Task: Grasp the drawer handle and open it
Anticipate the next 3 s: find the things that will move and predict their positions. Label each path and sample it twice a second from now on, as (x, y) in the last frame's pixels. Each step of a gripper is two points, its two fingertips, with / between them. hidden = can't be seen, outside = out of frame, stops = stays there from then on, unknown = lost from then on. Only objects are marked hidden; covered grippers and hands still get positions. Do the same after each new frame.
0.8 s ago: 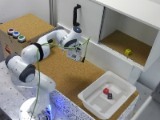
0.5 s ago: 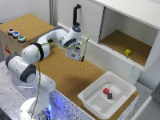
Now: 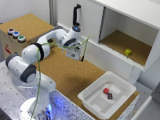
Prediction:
gripper: (73, 54)/(64, 51) (71, 53)/(62, 50) (61, 47)/(53, 43) (55, 45)/(47, 40) (51, 44)/(44, 39) (50, 44)/(43, 39) (50, 44)/(43, 39)

